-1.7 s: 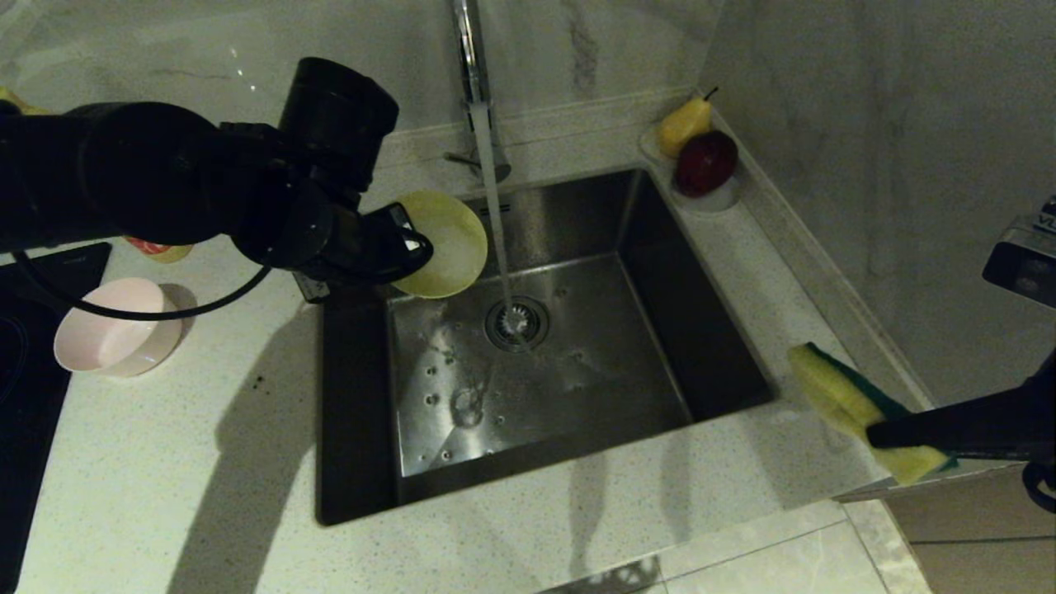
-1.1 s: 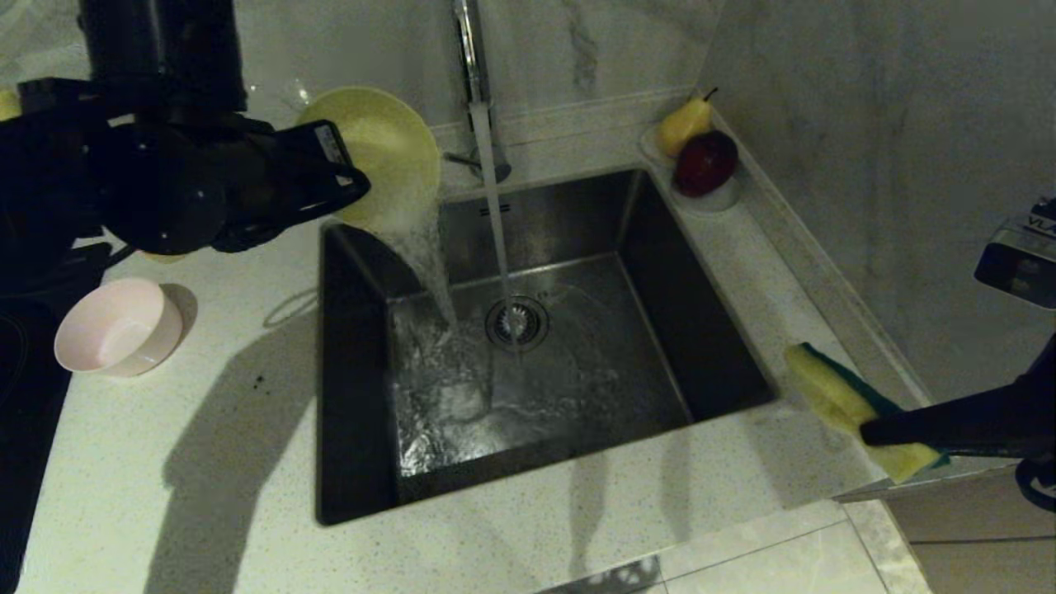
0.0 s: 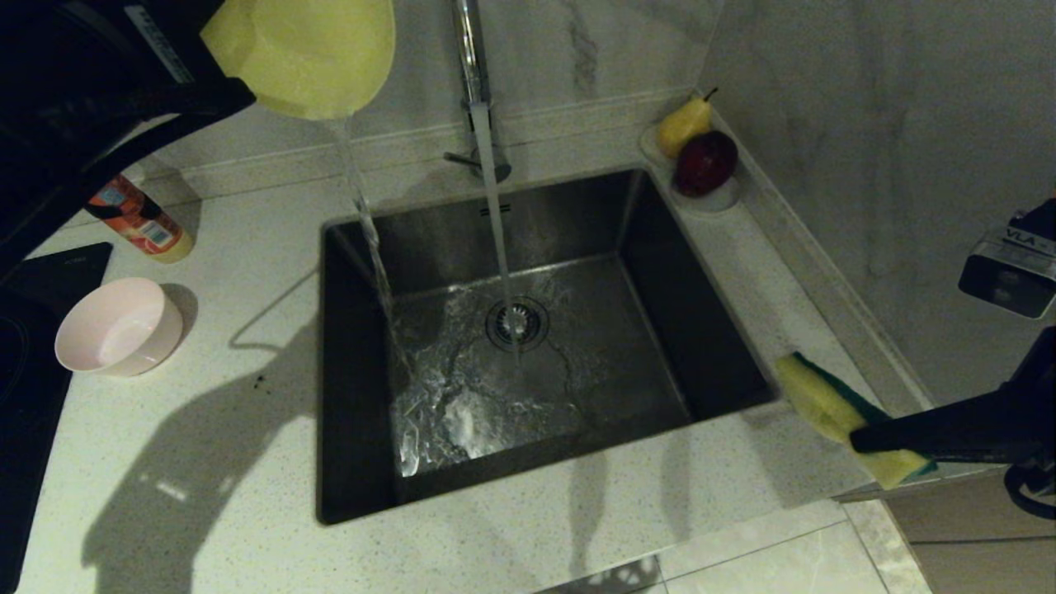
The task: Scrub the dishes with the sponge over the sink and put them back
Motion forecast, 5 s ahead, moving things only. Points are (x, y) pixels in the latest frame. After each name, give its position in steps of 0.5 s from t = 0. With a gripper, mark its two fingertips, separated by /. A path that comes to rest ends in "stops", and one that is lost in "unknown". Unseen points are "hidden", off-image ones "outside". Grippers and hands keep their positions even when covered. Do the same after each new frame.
yellow bowl: (299, 33) (340, 184) (407, 265) (476, 340) (510, 354) (535, 353) (543, 351) (547, 349) (546, 348) (543, 347) (540, 355)
yellow and green sponge: (853, 419) (861, 380) (752, 363) (634, 346) (590, 338) (564, 331) (569, 342) (580, 356) (569, 362) (546, 363) (564, 327)
robot's left gripper: outside (296, 190)/(297, 190) (358, 310)/(359, 310) (438, 349)/(439, 349) (470, 340)/(471, 340) (482, 339)/(483, 339) (487, 345)/(488, 345) (493, 342)/(494, 342) (490, 318)/(491, 318) (488, 328)/(489, 328) (483, 335)/(484, 335)
robot's right gripper: (859, 445)/(859, 446) (868, 409)/(868, 410) (788, 380)/(787, 382) (635, 373)/(636, 374) (569, 381)/(571, 382) (560, 351)/(561, 352) (560, 334)/(561, 335) (579, 359)/(580, 360) (576, 395)/(577, 395) (542, 382)/(543, 383) (557, 342)/(559, 343)

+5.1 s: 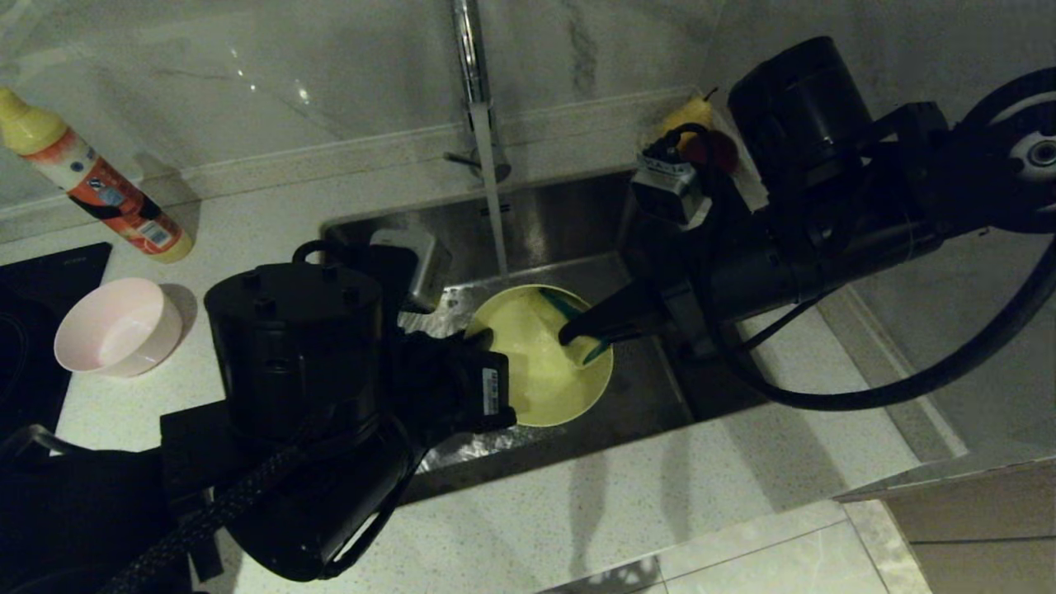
yellow bowl: (540, 355) (536, 325) (537, 332) (537, 336) (523, 327) (479, 300) (476, 290) (490, 283) (495, 295) (498, 311) (501, 310)
yellow and green sponge: (569, 328) (571, 360) (565, 336) (567, 313) (606, 296) (689, 283) (783, 332) (814, 336) (821, 337) (823, 340) (815, 341)
robot's left gripper: (482, 334)/(483, 334) (479, 309)/(480, 309) (480, 315)/(481, 315) (482, 321)/(483, 321) (472, 314)/(473, 314) (428, 303)/(429, 303) (433, 308)/(434, 308) (454, 302)/(455, 302) (454, 339)/(455, 339) (458, 339)/(458, 339) (464, 336)/(465, 335)
robot's right gripper: (565, 342)/(566, 343) (570, 388)/(571, 389) (527, 385)/(529, 386) (572, 312)/(574, 313) (607, 300)/(608, 301) (690, 291)/(690, 293) (792, 350)/(793, 351) (821, 358)/(821, 359) (826, 362)/(826, 363) (829, 364)/(829, 365) (815, 373)/(815, 374)

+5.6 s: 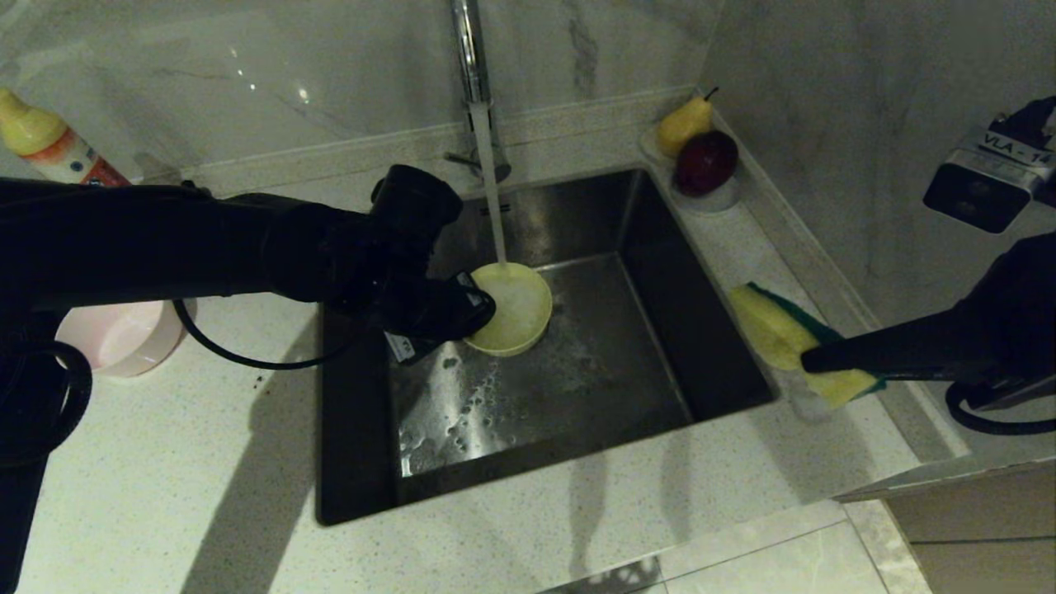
yellow bowl: (505, 309) (473, 268) (441, 228) (406, 185) (357, 128) (309, 71) (305, 137) (321, 245) (218, 270) (170, 306) (183, 345)
yellow and green sponge: (804, 343) (799, 341) (795, 340) (791, 338) (788, 339) (784, 340) (792, 337) (806, 346) (805, 346) (791, 344) (779, 343)
robot's left gripper: (466, 334)/(467, 334) (446, 323)/(447, 322) (391, 252)/(392, 252) (360, 194)/(361, 194) (309, 150)/(310, 150) (242, 63)/(244, 63) (241, 129)/(243, 129) (273, 249)/(274, 249) (167, 310)/(168, 309) (121, 360)/(123, 359) (145, 395)/(146, 394)
robot's right gripper: (809, 367)/(809, 367) (812, 366)/(812, 367) (805, 368)/(805, 369) (793, 360)/(793, 361) (783, 362)/(784, 363) (787, 360)/(787, 361) (796, 356)/(796, 357) (808, 365)/(808, 366) (814, 366)/(814, 367) (789, 356)/(790, 358) (781, 357)/(782, 359)

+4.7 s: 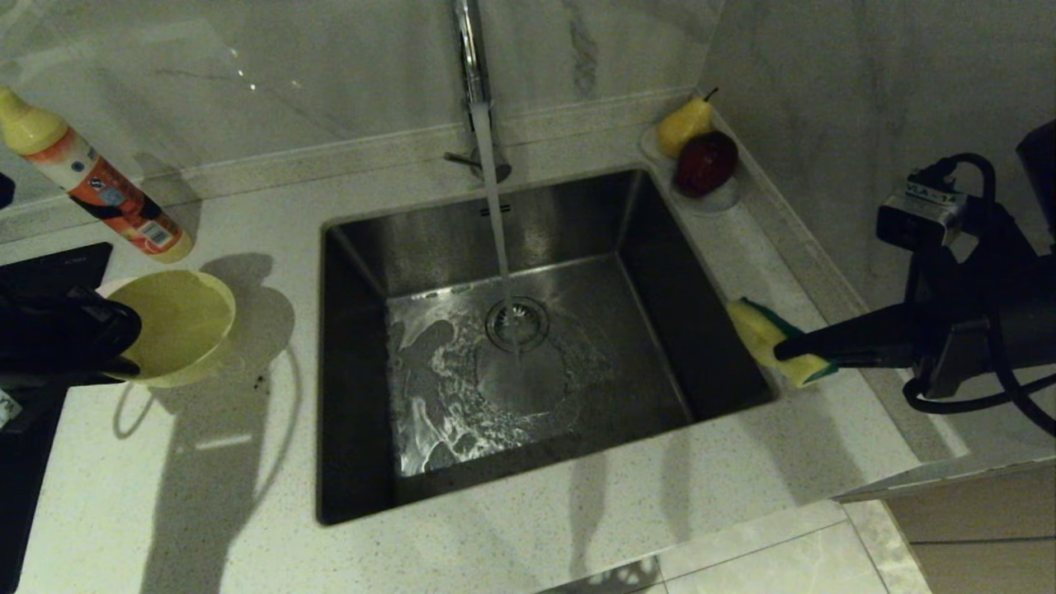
yellow bowl: (167, 328) (187, 353) (194, 363) stops
yellow and green sponge: (780, 342) (782, 340) (789, 335) (800, 331) (807, 330) (812, 329) (814, 325) (819, 323) (833, 316) (848, 312) (874, 368)
robot's left gripper: (128, 376)/(129, 375) (154, 406)/(155, 405) (138, 420)/(171, 388) (87, 315)/(141, 267) (121, 196)/(122, 196) (183, 146)/(184, 146) outside outside outside outside outside
robot's right gripper: (784, 357)/(784, 358) (783, 356)/(783, 357) (792, 351)/(793, 352) (801, 348)/(801, 350) (810, 349)/(810, 350) (813, 343)/(813, 345) (817, 342)/(817, 343) (821, 342)/(821, 343) (831, 333)/(832, 334) (851, 328)/(851, 329) (878, 397)/(879, 397)

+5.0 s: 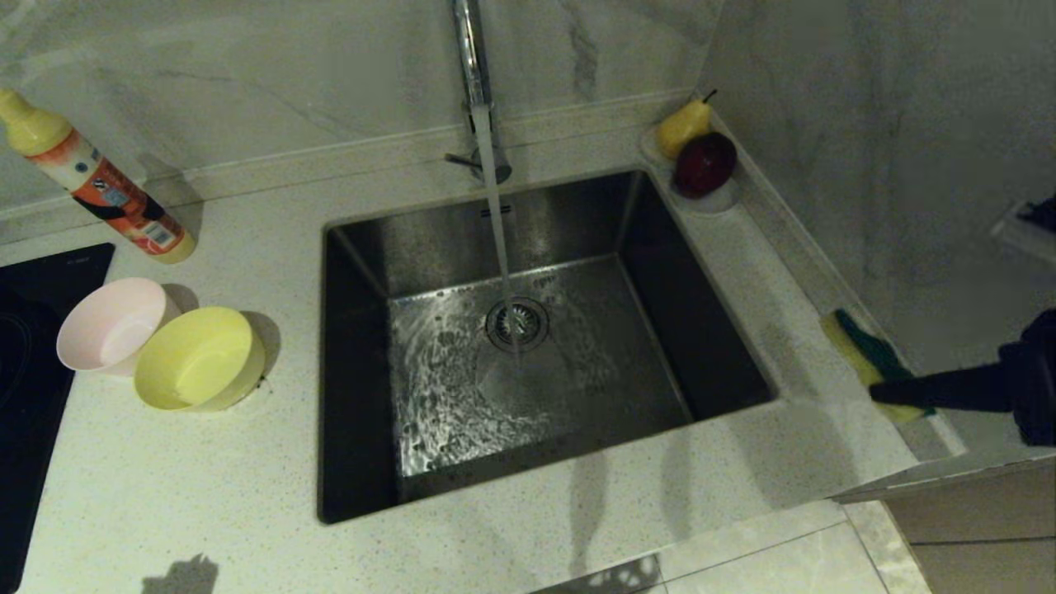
yellow and green sponge: (874, 368) (866, 410) (838, 421) (813, 396) (796, 379) (788, 353) stops
robot's right gripper: (878, 397)/(879, 397) (871, 439)/(873, 438) (843, 452)/(845, 451) (818, 426)/(819, 425) (799, 412)/(800, 411) (794, 379)/(795, 378) (791, 379)/(792, 379) (780, 385)/(802, 372) (766, 390)/(817, 360) (754, 402)/(816, 370) (743, 401)/(811, 377)

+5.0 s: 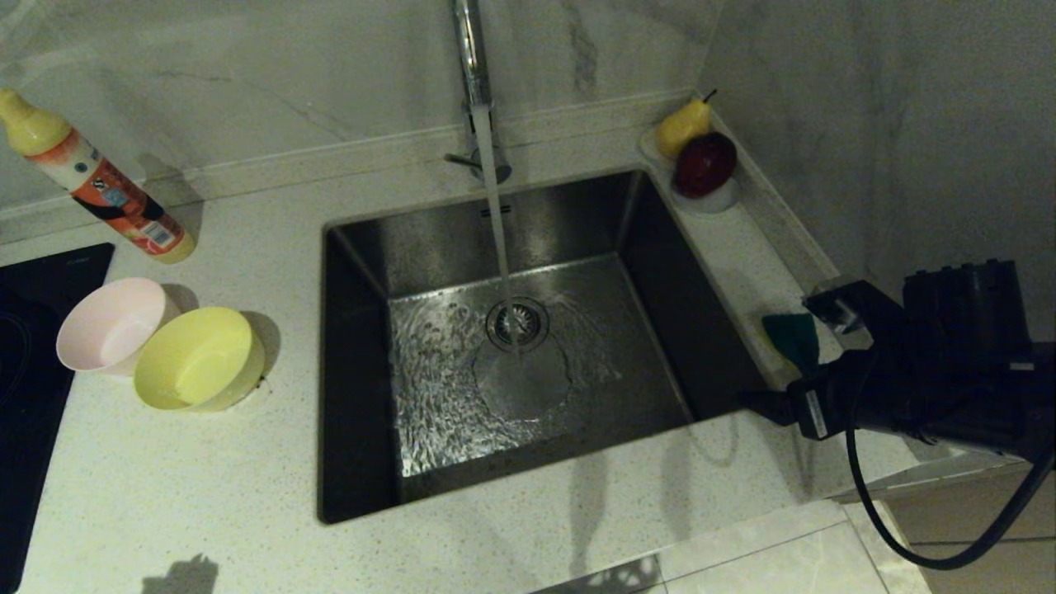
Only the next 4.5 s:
robot's right gripper: (743, 401)/(811, 377) (738, 397)/(807, 375) (734, 391)/(803, 371) (740, 366)/(811, 344) (746, 388)/(816, 365) (773, 335)/(824, 320) (860, 259)/(861, 259) (1047, 285)/(1049, 284) outside outside

